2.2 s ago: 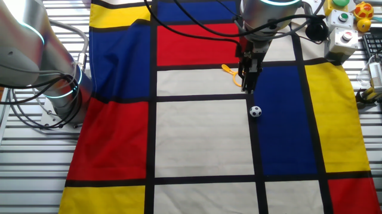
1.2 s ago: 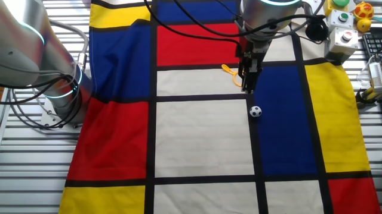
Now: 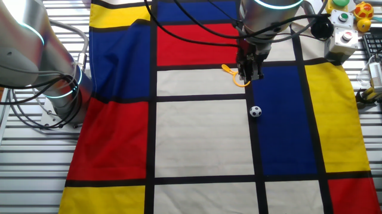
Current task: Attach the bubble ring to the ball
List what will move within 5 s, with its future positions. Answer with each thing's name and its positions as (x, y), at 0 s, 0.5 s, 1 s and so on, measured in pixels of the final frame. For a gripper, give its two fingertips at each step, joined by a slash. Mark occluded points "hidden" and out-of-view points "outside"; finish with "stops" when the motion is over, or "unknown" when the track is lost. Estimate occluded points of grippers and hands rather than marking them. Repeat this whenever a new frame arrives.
gripper: (242, 73)/(244, 82) (244, 78)/(244, 78) (246, 75)/(246, 75) (244, 66)/(244, 66) (240, 59)/(240, 59) (237, 64)/(237, 64) (234, 70)/(234, 70) stops

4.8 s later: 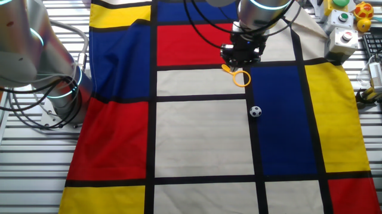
gripper: (234, 71)/(234, 71) (234, 71)/(234, 71) (233, 70)/(233, 70) (233, 66)/(233, 66) (230, 68)/(234, 66) (229, 69)/(233, 66) (228, 70)/(232, 66) (225, 71)/(233, 65) stops

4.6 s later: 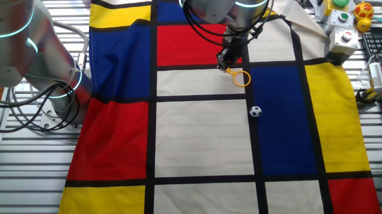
orange bubble ring wand: (238, 76) (238, 76) (238, 76) (238, 76) (238, 76) (238, 75) (239, 75) (242, 80) (245, 85) (250, 86) (250, 86)
gripper: (225, 71)/(233, 65) (225, 72)/(232, 65) (225, 73)/(232, 66) (225, 73)/(232, 66) (226, 71)/(230, 68) (228, 70)/(230, 68) (229, 69)/(231, 67) (233, 73)/(236, 71) (235, 78)/(239, 76) (240, 79)/(244, 77) (241, 78)/(244, 77)

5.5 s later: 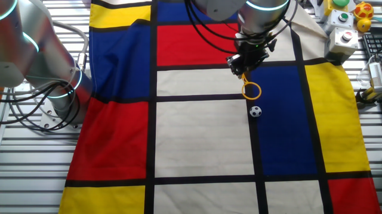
orange bubble ring wand: (249, 86) (249, 86) (248, 85) (252, 90) (257, 97) (260, 102) (258, 105) (256, 106) stops
gripper: (241, 78)/(245, 76) (241, 77)/(245, 76) (241, 77)/(245, 76) (247, 83)/(250, 82) (251, 90)/(255, 88) (252, 94)/(256, 92) (251, 96)/(255, 95) (249, 98)/(252, 97) (246, 98)/(250, 97) stops

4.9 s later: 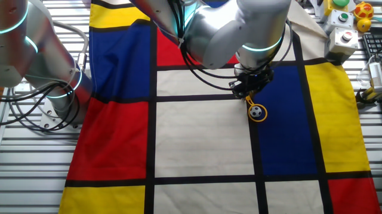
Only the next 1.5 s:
gripper: (245, 99)/(251, 98) (247, 95)/(251, 95) (249, 86)/(249, 86) (244, 71)/(244, 71)

